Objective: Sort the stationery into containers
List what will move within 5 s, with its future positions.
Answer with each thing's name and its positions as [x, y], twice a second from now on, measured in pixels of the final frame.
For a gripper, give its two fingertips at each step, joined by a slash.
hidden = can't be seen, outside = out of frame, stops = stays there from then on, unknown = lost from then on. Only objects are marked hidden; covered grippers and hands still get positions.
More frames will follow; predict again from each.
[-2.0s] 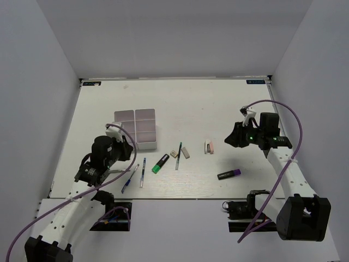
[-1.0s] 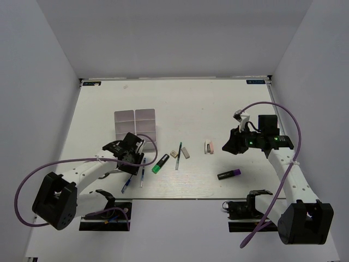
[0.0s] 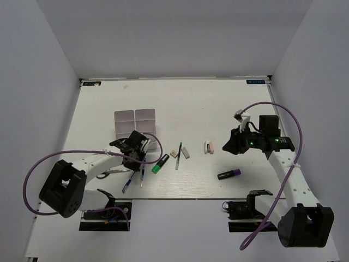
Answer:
blue capped pen: [130, 179] [134, 154] [129, 125] [125, 109] [126, 115] [123, 119] [122, 121] [122, 121] [122, 121] [122, 121] hidden
blue and white pen: [143, 172] [143, 172] [143, 172] [143, 172] [143, 172] [143, 172] [143, 172] [143, 172] [144, 170] [150, 149] hidden
robot's left gripper: [137, 170]/[137, 170] [141, 144]/[141, 144] [129, 108]/[129, 108] [123, 91]/[123, 91] [121, 103]/[130, 103] [133, 120]/[139, 120] [142, 170]/[148, 172] [140, 170]/[146, 172] [146, 167]/[146, 167] [152, 141]/[152, 141] [152, 104]/[152, 104]
robot's right gripper: [223, 148]/[227, 145] [224, 147]/[224, 147] [218, 153]/[219, 151] [218, 153]/[218, 151] [216, 155]/[219, 149] [216, 155]/[224, 146] [220, 148]/[221, 148] [221, 148]/[222, 147] [221, 148]/[222, 147] [219, 148]/[220, 147] [217, 151]/[217, 150]

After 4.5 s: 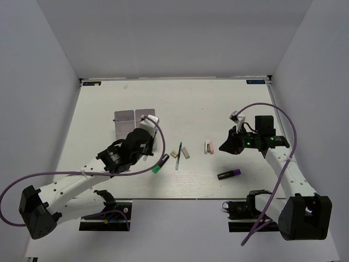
blue and white pen: [150, 148] hidden [149, 102] [149, 104] hidden hidden [146, 121] stops
robot's left gripper: [152, 141]/[152, 141] [152, 104]/[152, 104] [149, 99]/[150, 99] [149, 104]/[149, 104] [143, 104]/[152, 106] [164, 116]/[164, 116] [174, 141]/[174, 141] [166, 140]/[166, 140] [159, 141]/[159, 141] [159, 143]/[169, 147] [143, 146]/[147, 148]
robot's right gripper: [219, 148]/[220, 147] [217, 151]/[217, 150] [217, 152]/[217, 151] [216, 154]/[218, 149] [215, 155]/[218, 149] [217, 150]/[217, 150] [219, 148]/[219, 148] [219, 147]/[219, 147] [219, 147]/[219, 147] [215, 152]/[224, 143] [203, 147]/[204, 146]

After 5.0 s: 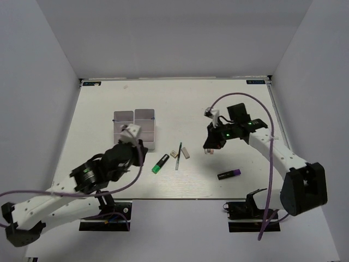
green pen: [179, 156] [179, 156] [179, 156] [179, 156] [179, 156] [182, 151] [177, 142] [155, 113] [144, 108] [142, 110] [141, 117]
robot's left gripper: [143, 146]/[147, 148] [105, 160]/[118, 160] stops
robot's right gripper: [203, 147]/[204, 146] [174, 147]/[179, 145] [176, 144]/[181, 142] [177, 145]/[182, 144] [178, 144]/[182, 143] [179, 144]/[179, 144] [170, 129]/[170, 129] [144, 95]/[144, 95] [133, 98]/[133, 98] [130, 100]/[130, 100] [130, 105]/[132, 98]

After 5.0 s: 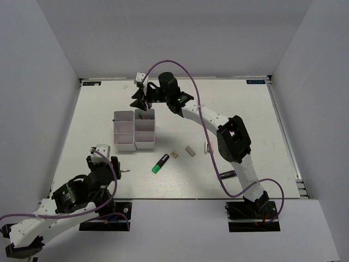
green-capped highlighter: [160, 164] [160, 164] hidden hidden [162, 164] [154, 142] hidden hidden hidden hidden [131, 128]
robot's left gripper: [105, 161]/[119, 162] [131, 161]/[144, 167] [153, 161]/[164, 167] [160, 160]/[168, 165] [162, 160]/[166, 163] [153, 133]/[157, 135] [125, 118]/[130, 118] [122, 119]/[127, 118] [122, 119]/[127, 119] [119, 118]/[128, 118] [128, 125]/[139, 125]
robot's right gripper: [130, 105]/[132, 98] [161, 101]/[168, 92] [206, 147]/[211, 146] [208, 140]/[212, 139] [208, 138]/[215, 138] [210, 139]/[210, 139] [207, 142]/[207, 142] [207, 146]/[207, 145] [207, 148]/[207, 143] [208, 148]/[211, 141] [225, 148]/[226, 147]

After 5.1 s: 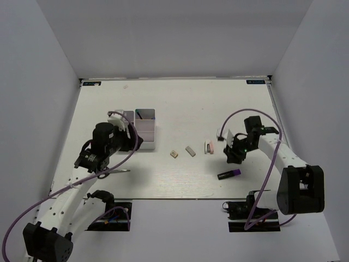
purple-capped highlighter: [229, 174] [229, 174] [229, 174] [221, 168] [174, 128] [140, 123] [115, 120] [118, 124] [121, 125] [126, 129] [128, 130]
robot's left gripper: [130, 138]/[142, 139] [125, 156]/[139, 157] [123, 155]/[137, 156] [118, 153]/[132, 153] [104, 153]/[119, 150] [98, 153]/[113, 149] [97, 153]/[111, 148] [97, 153]/[111, 148] [98, 153]/[112, 149] [106, 152]/[107, 151] [103, 166]/[110, 156]
robot's right gripper: [227, 162]/[229, 155] [227, 178]/[224, 166] [226, 180]/[223, 172] [225, 177]/[224, 173] [170, 128]/[169, 124] [125, 125]/[125, 121] [108, 119]/[109, 115] [112, 124]/[112, 120] [115, 125]/[116, 118] [117, 122]/[117, 119] [155, 115]/[162, 103]

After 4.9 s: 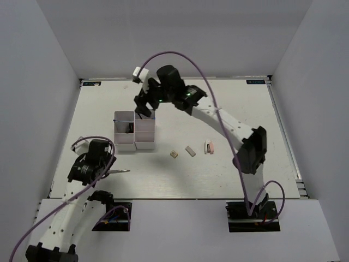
black-handled scissors: [112, 171] [112, 171] [112, 171] [112, 172] [111, 168] [110, 147] [132, 119] hidden [143, 133] [143, 134] hidden
robot's left gripper: [105, 165]/[111, 158] [103, 169]/[106, 162] [101, 168]/[103, 161] [102, 168]/[104, 162] [103, 164]/[103, 164] [105, 135]/[105, 135] [141, 103]/[141, 103] [150, 101]/[150, 101] [154, 108]/[154, 108] [150, 107]/[158, 110] [158, 120]/[169, 124]
robot's right gripper: [136, 110]/[143, 96] [206, 151]/[206, 150] [210, 151]/[210, 150] [211, 150]/[212, 150] [212, 149]/[213, 148] [212, 150]/[216, 146] [215, 150]/[216, 149] [215, 150]/[216, 149] [213, 153]/[217, 149] [213, 153]/[218, 148] [209, 156]/[213, 152]

